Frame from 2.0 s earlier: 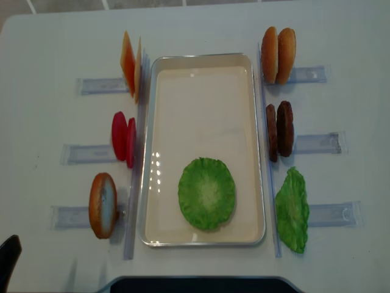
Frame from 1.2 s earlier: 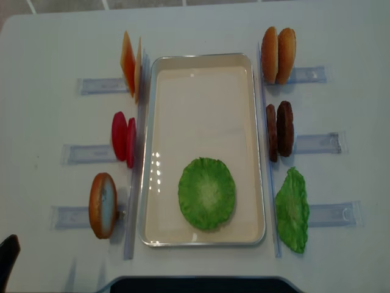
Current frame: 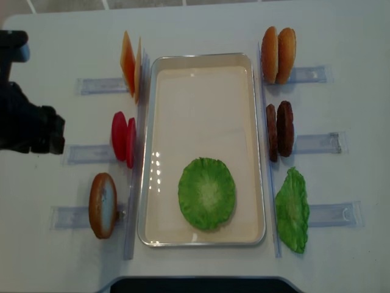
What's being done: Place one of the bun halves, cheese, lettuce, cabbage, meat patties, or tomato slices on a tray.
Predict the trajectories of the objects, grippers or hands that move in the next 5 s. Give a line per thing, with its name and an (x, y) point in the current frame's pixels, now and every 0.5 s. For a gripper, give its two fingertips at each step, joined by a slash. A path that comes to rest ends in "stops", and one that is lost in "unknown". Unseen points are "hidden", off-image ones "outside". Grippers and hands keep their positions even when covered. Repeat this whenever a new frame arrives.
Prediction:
red tomato slice: (131, 143) (131, 143) (131, 143) (131, 143) (131, 143) (130, 143) (127, 143) (139, 131) (170, 135) (189, 154) (209, 172)
black robot gripper: (27, 153)/(60, 153) (52, 130)/(83, 127) (78, 132)/(109, 130) (104, 134)/(135, 134) (120, 136)/(145, 137) (124, 139)/(138, 139) (125, 143)/(131, 141) (136, 130)/(141, 128) (165, 136)/(168, 133) (184, 154)/(186, 150) (203, 172)/(204, 168)

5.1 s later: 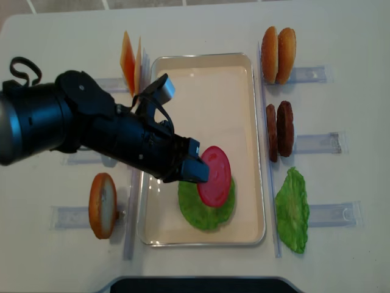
red tomato slice: (214, 176) (214, 183) (214, 187) (213, 188) (212, 187) (212, 186) (206, 189) (202, 193) stops
black robot gripper: (207, 176)/(208, 172) (208, 182)/(209, 178) (208, 186)/(209, 181) (207, 186)/(208, 182) (206, 185)/(207, 181) (205, 184)/(207, 180) (202, 184)/(202, 179) (189, 164)/(187, 157) (132, 136)/(139, 131) (37, 126)/(64, 123) (10, 172)/(39, 166)

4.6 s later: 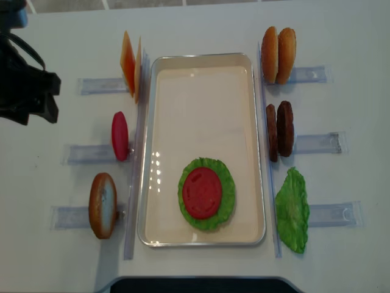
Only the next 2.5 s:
black robot gripper: (26, 125)/(55, 122) (8, 178)/(37, 173) (0, 261)/(11, 257) (0, 267)/(5, 264) (0, 241)/(7, 239) (0, 237)/(9, 235)

